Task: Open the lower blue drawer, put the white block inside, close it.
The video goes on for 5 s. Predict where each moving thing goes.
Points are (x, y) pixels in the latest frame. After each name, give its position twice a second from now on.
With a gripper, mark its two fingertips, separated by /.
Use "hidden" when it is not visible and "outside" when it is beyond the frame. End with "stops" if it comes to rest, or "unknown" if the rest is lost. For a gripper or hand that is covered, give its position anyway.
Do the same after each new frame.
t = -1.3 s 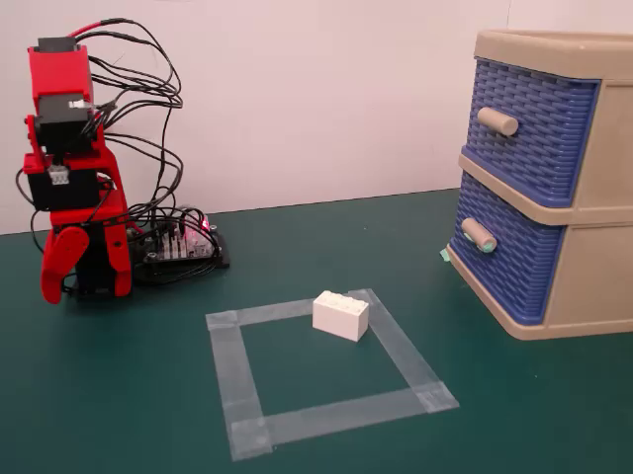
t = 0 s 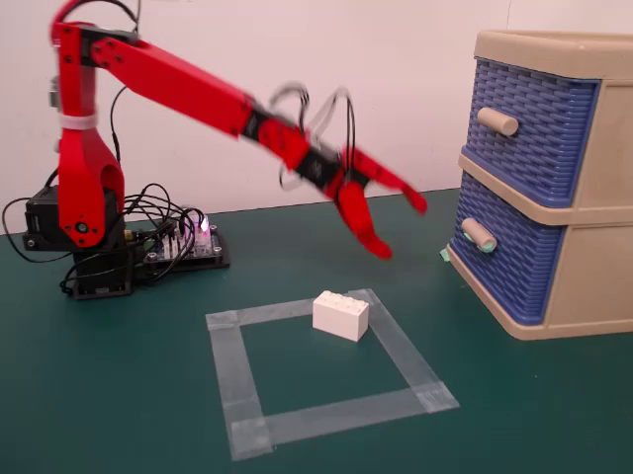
white block: (340, 315) (340, 315) (340, 315) (340, 315) (340, 315) (340, 315) (340, 315) (340, 315) (375, 287) (419, 251) hidden
blue drawer with green-marked handle: (550, 241) (550, 241) (550, 241) (534, 242) (493, 245) (473, 247) stops
red robot gripper: (387, 256)/(423, 209) (437, 268)/(462, 224) (463, 253)/(480, 216) (455, 248)/(468, 219) (398, 258)/(418, 225) (320, 237)/(352, 194) (312, 283)/(341, 250) (323, 333)/(350, 300) (356, 293)/(383, 259) (393, 232)/(422, 197) (416, 175)/(451, 131)

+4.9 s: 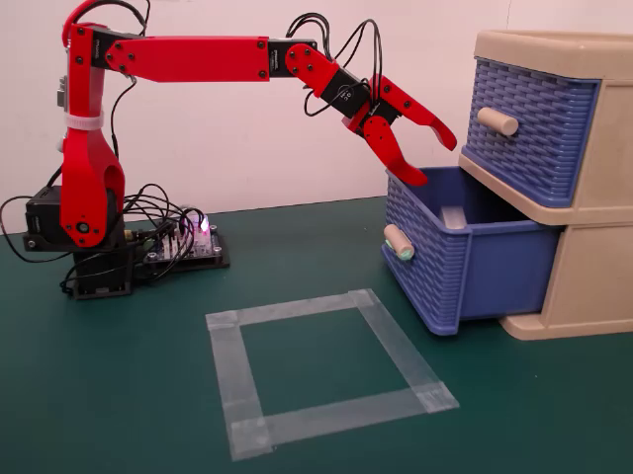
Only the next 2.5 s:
blue drawer with green-marked handle: (473, 247) (473, 247) (535, 242) (550, 241) stops
red robot gripper: (423, 183)/(453, 147) (314, 221)/(366, 191) (410, 250)/(455, 218) (324, 269)/(374, 243) (179, 287)/(239, 271) (35, 306)/(104, 299)

